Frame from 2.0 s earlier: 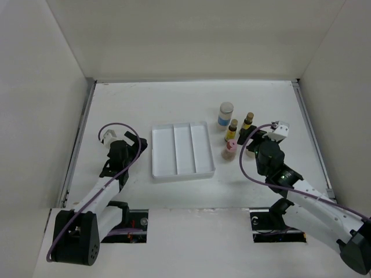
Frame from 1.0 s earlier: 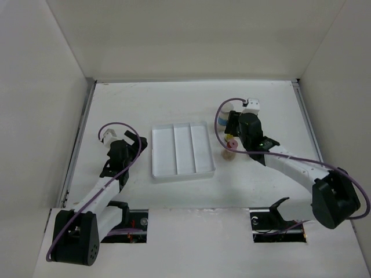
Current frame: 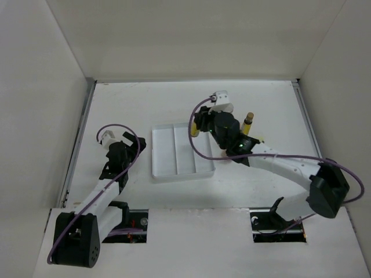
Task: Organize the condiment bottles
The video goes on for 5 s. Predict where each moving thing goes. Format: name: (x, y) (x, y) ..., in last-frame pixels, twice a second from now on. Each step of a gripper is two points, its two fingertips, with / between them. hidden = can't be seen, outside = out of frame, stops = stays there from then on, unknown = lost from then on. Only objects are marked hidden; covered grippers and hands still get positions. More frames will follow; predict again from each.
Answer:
yellow-label brown bottle: (197, 125) (166, 137) (165, 140) stops
yellow-label brown bottle: (246, 125) (246, 125) (246, 125) (246, 125) (246, 125) (232, 121) (188, 141) (163, 157) stops
robot's right gripper: (194, 113)/(201, 112) (161, 126)/(167, 123) (160, 132)/(176, 124) (242, 108)/(258, 112) (244, 113)/(255, 116) (248, 108)/(255, 109) (174, 140)/(181, 137) (155, 150)/(163, 145) (186, 115)/(205, 112) (222, 103)/(240, 105) (217, 106)/(234, 108)

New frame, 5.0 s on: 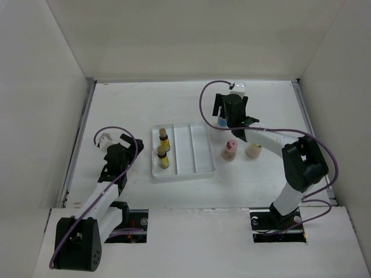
blue-label jar with silver lid: (225, 116) (219, 115) (187, 127) stops
pink-lid spice shaker: (230, 150) (230, 150) (230, 150) hidden (230, 150) hidden (191, 150) (185, 153) stops
yellow-lid spice shaker: (254, 147) (254, 147) (254, 147) (254, 147) hidden (254, 147) (254, 147) (254, 147) (254, 147) (249, 146) (229, 144)
robot's right gripper: (217, 106)/(234, 108) (216, 109)/(229, 109) (177, 122)/(190, 119) (186, 121)/(204, 117) (226, 138)/(244, 139) (224, 142)/(235, 142) (187, 146)/(198, 143) (182, 152)/(197, 147) (250, 131)/(267, 139) (254, 138)/(263, 142) (211, 128)/(222, 129)

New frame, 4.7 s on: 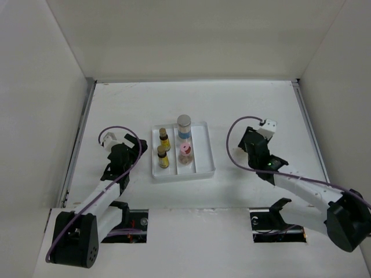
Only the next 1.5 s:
yellow-lid spice shaker: (245, 145) (213, 142) (203, 141) (203, 141)
robot's right gripper: (244, 136)/(255, 139) (199, 132)/(210, 131) (196, 127)/(215, 126) (248, 135)/(259, 141)

